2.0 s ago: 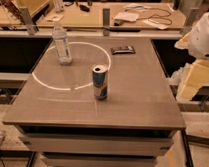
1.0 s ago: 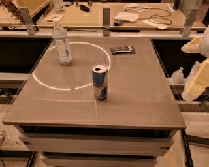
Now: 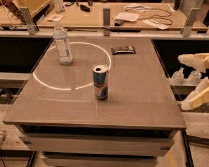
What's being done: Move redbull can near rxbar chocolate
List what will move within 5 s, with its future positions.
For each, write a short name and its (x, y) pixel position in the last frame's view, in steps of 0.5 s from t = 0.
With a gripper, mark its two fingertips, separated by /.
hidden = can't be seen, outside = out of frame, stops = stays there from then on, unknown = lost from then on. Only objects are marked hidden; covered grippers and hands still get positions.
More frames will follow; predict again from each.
robot gripper: (179, 58)/(184, 106) (170, 60)/(174, 110) (161, 66)/(165, 116) (158, 66)/(160, 114) (148, 67)/(145, 112) (138, 68)/(133, 110) (127, 69)/(121, 109) (119, 69)/(114, 108) (112, 68)/(107, 107) (106, 69)/(101, 103) (101, 72)/(94, 98)

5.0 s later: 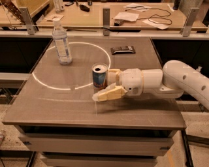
blue and silver Red Bull can: (100, 81) (110, 79) (119, 77) (130, 72) (142, 61) (150, 53) (148, 51) (140, 44) (133, 39) (138, 36) (142, 35)
robot gripper: (101, 72)/(94, 98) (109, 72)/(103, 92) (117, 72)/(112, 86) (126, 69)/(121, 79) (138, 59)/(133, 67) (145, 51)/(141, 58) (143, 49)/(139, 55) (136, 42)/(131, 48) (130, 38)/(126, 43) (134, 34)/(130, 39) (138, 34)/(134, 38)

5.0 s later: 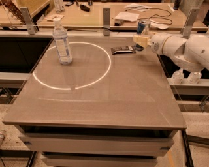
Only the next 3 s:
blue and silver Red Bull can: (142, 35) (142, 38) (140, 41) (140, 42) (140, 43) stops
robot gripper: (138, 34)/(134, 38) (139, 36)/(134, 40) (137, 38)/(133, 42) (137, 39)/(133, 44) (137, 40)/(133, 45) (140, 41)/(132, 47) (147, 39)/(131, 52)

